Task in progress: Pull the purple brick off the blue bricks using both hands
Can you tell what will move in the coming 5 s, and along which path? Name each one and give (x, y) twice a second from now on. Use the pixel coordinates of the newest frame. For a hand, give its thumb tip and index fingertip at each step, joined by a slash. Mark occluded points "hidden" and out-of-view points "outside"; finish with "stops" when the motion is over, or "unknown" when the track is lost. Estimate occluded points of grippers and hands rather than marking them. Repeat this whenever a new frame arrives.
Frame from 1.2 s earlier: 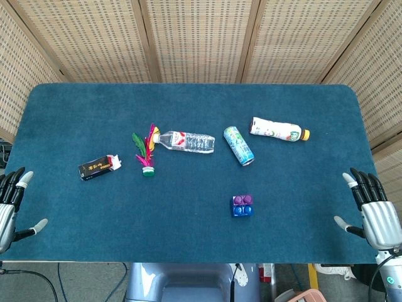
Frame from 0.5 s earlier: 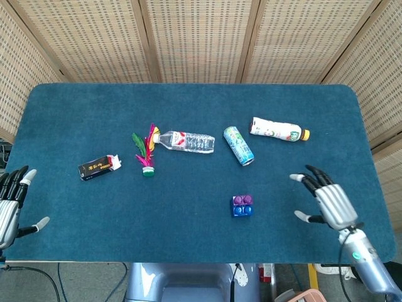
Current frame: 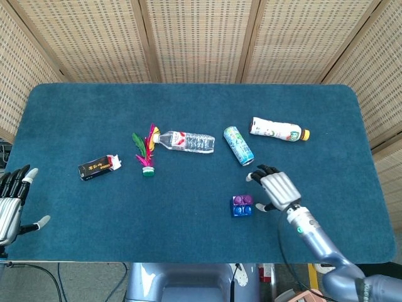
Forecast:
purple brick: (242, 200) (242, 200) (239, 196) (227, 181) (210, 161) (202, 166) (198, 170) (203, 167) (224, 174) (245, 184) (247, 193)
blue brick: (242, 206) (242, 206) (237, 201) (220, 186) (200, 168) (192, 173) (187, 176) (184, 174) (156, 170) (129, 167) (128, 167)
left robot hand: (49, 217)/(37, 169) (49, 217)/(37, 169) (52, 214)/(40, 167) (77, 206)/(72, 158) (129, 191)/(138, 143) (162, 189)/(171, 143) (180, 192)/(188, 158) (180, 187)/(185, 160) (152, 182)/(158, 157) (125, 179)/(132, 151) (116, 181)/(119, 137)
right robot hand: (256, 205)/(247, 180) (240, 208)/(234, 190) (234, 202)/(231, 190) (223, 187)/(222, 174) (207, 166)/(210, 154) (199, 171)/(200, 159) (195, 174)/(196, 162) (200, 172)/(201, 159) (221, 179)/(220, 167) (241, 188)/(239, 172) (259, 194)/(255, 158)

